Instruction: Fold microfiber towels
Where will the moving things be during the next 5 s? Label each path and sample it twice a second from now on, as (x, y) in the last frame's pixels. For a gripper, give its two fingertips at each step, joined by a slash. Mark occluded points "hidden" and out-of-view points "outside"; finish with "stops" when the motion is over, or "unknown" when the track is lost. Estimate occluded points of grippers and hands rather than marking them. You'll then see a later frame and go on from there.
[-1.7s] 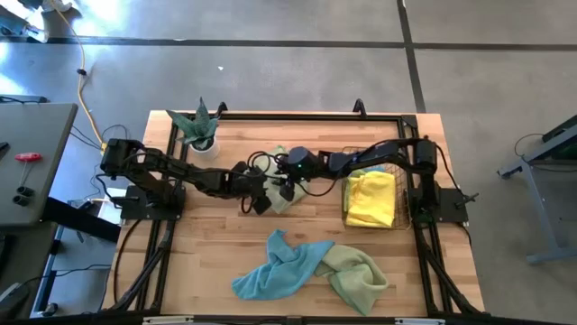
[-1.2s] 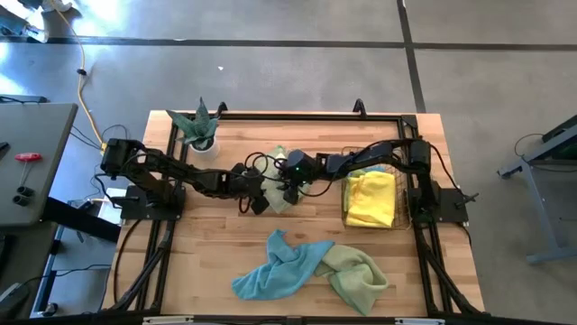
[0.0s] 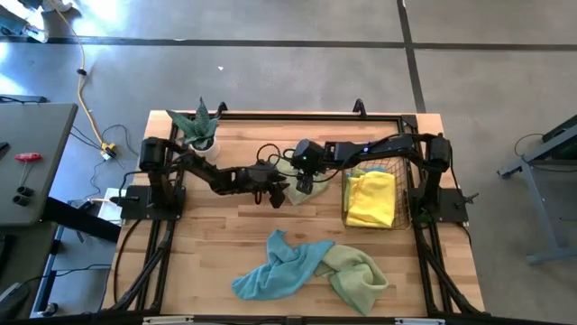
pale green microfiber towel: (300, 177) (300, 176) (300, 175) (300, 175) (300, 175) (300, 175) (300, 176) (300, 176) (294, 179) (288, 183) (281, 186)
robot's left gripper: (286, 179)/(290, 184) (285, 183)/(288, 188) (285, 185)/(288, 190) (287, 177)/(290, 182) (287, 182)/(290, 185) (284, 165)/(287, 171) (286, 155)/(289, 160) (281, 161)/(285, 166) (258, 175)/(263, 179) (278, 181)/(280, 188) (281, 180)/(282, 187)
robot's right gripper: (295, 177)/(297, 168) (303, 177)/(304, 168) (317, 173)/(320, 164) (309, 151)/(314, 144) (305, 152)/(314, 146) (304, 157)/(314, 149) (305, 153)/(315, 142) (304, 150)/(314, 139) stops

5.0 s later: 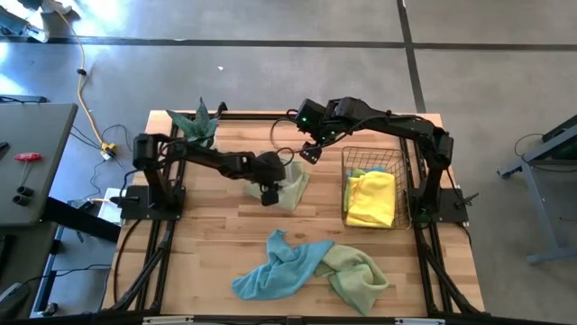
pale green microfiber towel: (281, 186) (275, 180) (271, 176) (271, 175) (271, 176) (271, 176) (271, 176) (272, 180) (302, 162) (328, 147) (355, 132)
robot's left gripper: (281, 180)/(282, 187) (269, 172)/(275, 175) (260, 167)/(265, 172) (258, 174)/(263, 179) (259, 175)/(264, 179) (260, 174)/(264, 179) (261, 174)/(265, 179) (264, 163)/(269, 168) (253, 150)/(257, 155) stops
robot's right gripper: (308, 150)/(317, 137) (306, 149)/(316, 136) (296, 153)/(306, 145) (291, 155)/(302, 151) (282, 164)/(294, 159) (277, 166)/(287, 163) (283, 165)/(285, 164) (282, 165)/(282, 165) (303, 150)/(303, 150) (345, 126)/(345, 126) (380, 96)/(380, 96)

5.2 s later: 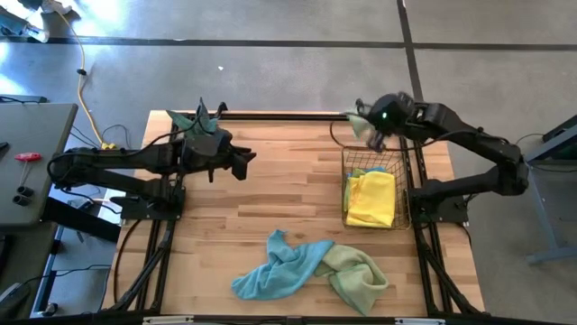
pale green microfiber towel: (365, 125) (366, 159) (367, 183) (368, 201) stops
blue microfiber towel: (281, 269) (281, 269) (281, 269) (281, 269) (281, 269) (281, 269) (281, 269) (281, 269) (281, 269) (283, 266) (291, 245)
robot's left gripper: (252, 151)/(256, 154) (254, 159)/(259, 162) (263, 171)/(268, 175) (268, 176)/(272, 180) (268, 176)/(273, 180) (278, 214)/(280, 220) (284, 255)/(284, 263) (297, 251)/(295, 259) (295, 252)/(293, 260) (292, 254)/(292, 255) (309, 226)/(309, 226)
robot's right gripper: (376, 119)/(376, 119) (379, 173)/(379, 173) (374, 199)/(374, 199) (366, 216)/(367, 214) (366, 204)/(369, 192) (360, 188)/(363, 176) (346, 187)/(349, 175) (343, 187)/(347, 175) (344, 187)/(347, 175) (344, 184)/(347, 171) (342, 179)/(344, 166)

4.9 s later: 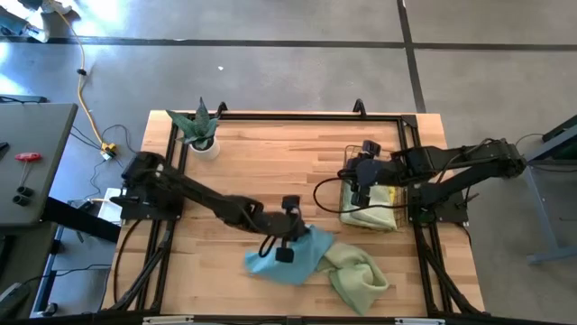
blue microfiber towel: (290, 255) (294, 204) (282, 200) (279, 192) (273, 195) (277, 191) (279, 191) (290, 198) (296, 211) stops
robot's left gripper: (311, 233)/(311, 233) (302, 191)/(302, 191) (289, 177)/(289, 177) (281, 177)/(281, 177) (276, 176)/(276, 177) (276, 176)/(276, 176) (277, 175)/(277, 175) (282, 188)/(282, 191) (301, 197)/(302, 209) (320, 192)/(321, 204) (321, 205)/(320, 216)
robot's right gripper: (343, 180)/(346, 167) (316, 183)/(315, 169) (297, 184)/(294, 170) (293, 182)/(292, 170) (292, 182)/(291, 170) (291, 185)/(290, 175) (296, 181)/(296, 181) (318, 180)/(318, 180) (331, 194)/(331, 194) stops

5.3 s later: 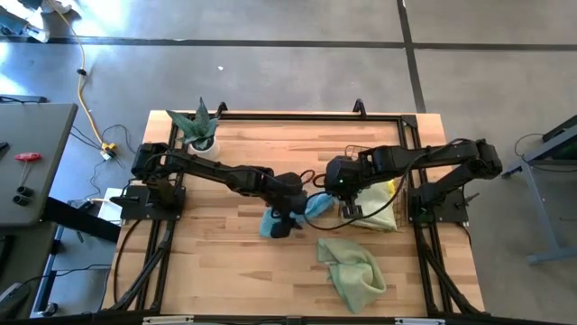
blue microfiber towel: (294, 212) (295, 213) (297, 220) (297, 221) (296, 222) (295, 222) (295, 223) (298, 223) stops
robot's left gripper: (305, 219)/(302, 229) (285, 229)/(283, 238) (305, 209)/(307, 220) (321, 199)/(322, 211) (328, 208)/(326, 219) (317, 219)/(314, 230) (302, 234)/(298, 244) (287, 251)/(283, 261) (290, 243)/(288, 254) (285, 240)/(284, 251) (280, 244)/(280, 255)

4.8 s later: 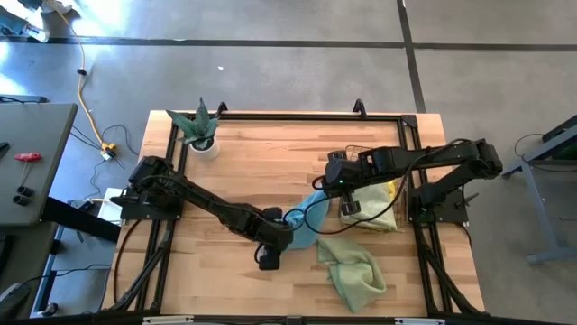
blue microfiber towel: (300, 222) (300, 222) (299, 221) (293, 201) (284, 165) (277, 138) (276, 140) (278, 155) (278, 167) stops
robot's left gripper: (283, 239)/(283, 250) (276, 247)/(277, 257) (274, 252)/(274, 252) (268, 209)/(268, 209) (253, 154)/(253, 154) (239, 124)/(239, 124) (242, 136)/(242, 136) (239, 195)/(239, 195) (242, 180)/(242, 180) (238, 159)/(238, 159) (241, 158)/(241, 158)
robot's right gripper: (328, 188)/(328, 188) (328, 187)/(328, 187) (327, 187)/(327, 187) (321, 170)/(321, 170) (318, 129)/(318, 129) (308, 114)/(308, 114) (310, 125)/(310, 125) (316, 174)/(316, 174) (317, 166)/(317, 166) (315, 154)/(315, 154) (315, 147)/(315, 147)

